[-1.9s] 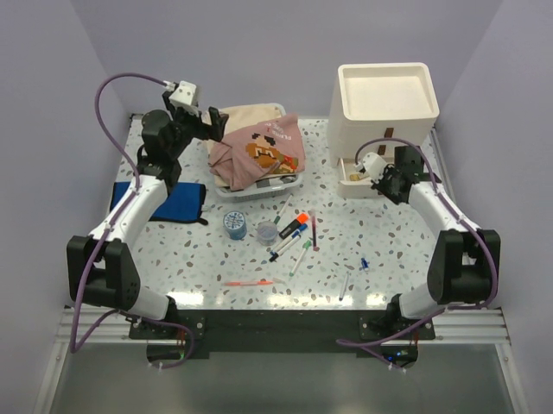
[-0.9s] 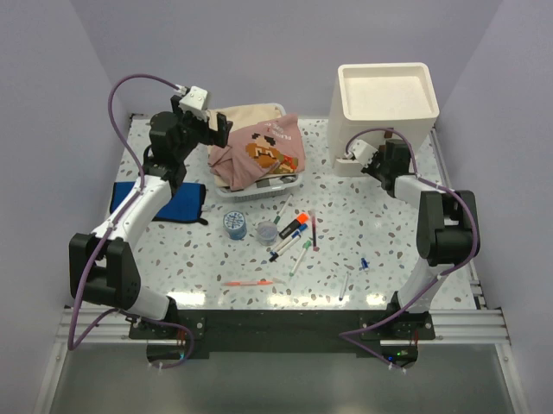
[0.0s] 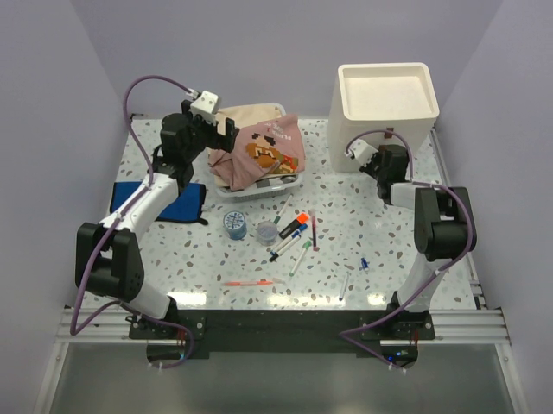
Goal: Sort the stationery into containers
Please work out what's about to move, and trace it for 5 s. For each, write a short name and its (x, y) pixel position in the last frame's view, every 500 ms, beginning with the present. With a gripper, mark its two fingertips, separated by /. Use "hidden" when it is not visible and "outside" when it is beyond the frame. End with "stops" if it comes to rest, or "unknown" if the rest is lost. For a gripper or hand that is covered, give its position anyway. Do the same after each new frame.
robot's left gripper: (211, 116)/(238, 129) (211, 116)/(238, 128) (228, 120)/(254, 133) (229, 123)/(255, 135) (228, 122)/(254, 134) (230, 105)/(257, 117) (231, 105)/(258, 118) (234, 105)/(260, 118) (238, 106)/(264, 119) (238, 108)/(264, 121) (240, 114)/(265, 128)
robot's right gripper: (378, 161)/(378, 161) (375, 155)/(393, 152) (368, 162)/(385, 162) (374, 159)/(391, 159) (377, 152)/(395, 152) (380, 152)/(392, 152) (382, 148)/(394, 149) (385, 150)/(388, 150) (386, 149)/(387, 149) (388, 147)/(388, 147) (388, 163)/(388, 163)

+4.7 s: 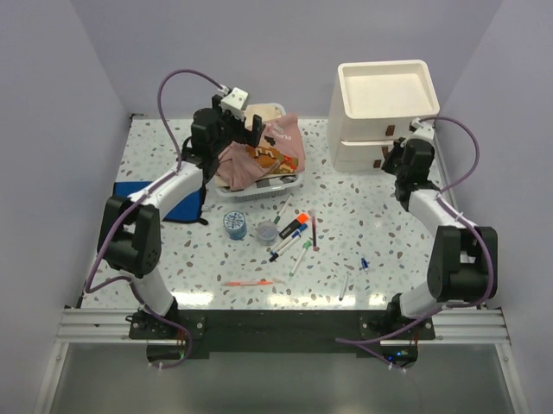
cream middle drawer: (382, 148) (384, 158) stops
black and orange highlighter: (294, 225) (294, 225) (294, 225) (294, 225) (294, 225) (294, 225) (294, 225) (294, 225) (293, 225) (293, 222) (322, 186)
robot's left gripper: (238, 111)/(264, 124) (241, 114)/(266, 128) (244, 114)/(270, 130) (216, 117)/(246, 134) (187, 132)/(219, 146) (185, 133)/(217, 147) (185, 125)/(216, 139) (177, 124)/(209, 137) (178, 125)/(209, 138) (179, 123)/(211, 136) (180, 114)/(212, 128)
robot's right gripper: (387, 155)/(387, 155) (389, 174)/(389, 174) (379, 182)/(394, 185) (361, 186)/(375, 169) (314, 219)/(311, 200) (296, 213)/(297, 200) (293, 221)/(287, 210) (298, 226)/(291, 217) (299, 226)/(292, 217) (298, 223)/(295, 220) (328, 181)/(327, 174)

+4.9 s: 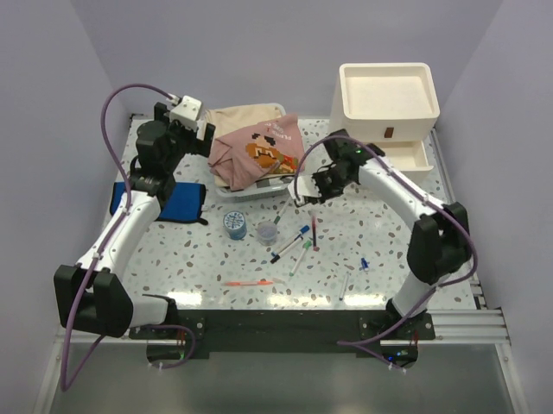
black and orange highlighter: (311, 198) (353, 154) (360, 152) hidden (362, 162) (362, 162) (362, 162) (362, 162) (362, 162) (362, 162) hidden
blue-capped white marker: (290, 241) (290, 241) (290, 241) (290, 241) (290, 241) (290, 241) (313, 207) (337, 173) (359, 151) (373, 153) hidden
robot's right gripper: (318, 198)/(315, 192) (358, 154)/(359, 147) (373, 154)/(374, 146) (345, 165)/(346, 150) (307, 226)/(303, 218) (304, 234)/(299, 227) (302, 231)/(301, 230) (328, 183)/(328, 182) (383, 146)/(383, 144) (398, 157)/(399, 149) (372, 154)/(375, 137)

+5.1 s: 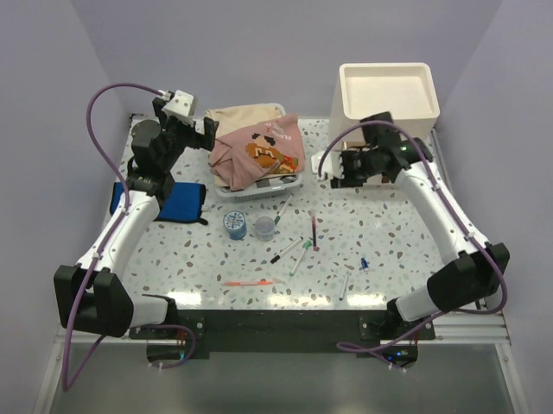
light-green-capped white marker: (301, 257) (301, 257) (301, 257) (300, 254) (310, 214) (341, 158) (368, 157) (374, 159) stops
robot's left gripper: (186, 108)/(217, 121) (186, 117)/(217, 130) (181, 123)/(212, 135) (181, 125)/(212, 137) (182, 117)/(213, 129) (182, 91)/(214, 105) (183, 92)/(216, 106) (176, 97)/(209, 110) (130, 112)/(169, 120) (129, 114)/(168, 123) (129, 122)/(168, 130)
robot's right gripper: (339, 182)/(337, 168) (305, 241)/(298, 234) (306, 260)/(300, 255) (302, 259)/(302, 258) (307, 198)/(307, 197) (354, 152)/(354, 151) (372, 162)/(374, 152) (324, 165)/(324, 147) (299, 194)/(292, 183) (295, 192)/(287, 181) (280, 213)/(272, 207)

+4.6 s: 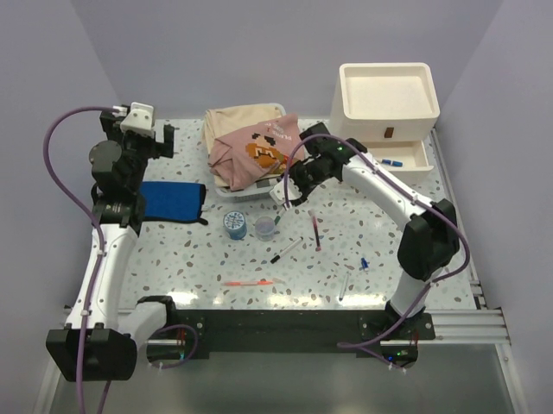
dark-green-capped white marker: (283, 210) (283, 210) (283, 210) hidden hidden hidden hidden (297, 198) (331, 166) hidden hidden
robot's left gripper: (130, 115)/(168, 124) (129, 125)/(168, 134) (124, 130)/(163, 137) (125, 131)/(164, 138) (129, 134)/(167, 141) (131, 135)/(168, 141) (134, 135)/(171, 142) (135, 128)/(172, 135) (142, 103)/(178, 111) (153, 92)/(188, 102) (158, 89)/(193, 100)
robot's right gripper: (287, 193)/(281, 184) (281, 214)/(273, 208) (289, 219)/(281, 215) (288, 220)/(281, 216) (289, 216)/(280, 211) (291, 213)/(283, 208) (293, 215)/(293, 215) (302, 185)/(301, 184) (356, 160)/(356, 159) (371, 161)/(372, 160) (362, 169)/(368, 144)

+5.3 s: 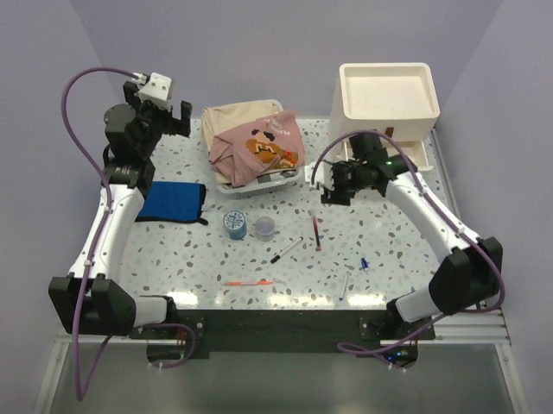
black-capped white marker: (287, 250) (287, 250) (287, 250) (286, 249) (306, 185) (334, 159) (353, 158) hidden hidden hidden hidden
robot's left gripper: (156, 93)/(191, 106) (154, 108)/(189, 121) (151, 113)/(186, 125) (150, 113)/(186, 125) (150, 106)/(186, 118) (162, 106)/(195, 117) (164, 99)/(197, 111) (172, 97)/(205, 110) (189, 107)/(220, 122) (200, 120)/(228, 136) (199, 121)/(228, 138)
robot's right gripper: (325, 201)/(323, 182) (295, 247)/(288, 237) (290, 250)/(285, 243) (290, 248)/(288, 246) (314, 177)/(313, 173) (353, 155)/(354, 152) (374, 156)/(375, 154) (377, 159)/(386, 145) (359, 187)/(380, 173) (376, 185)/(376, 185) (383, 171)/(383, 171)

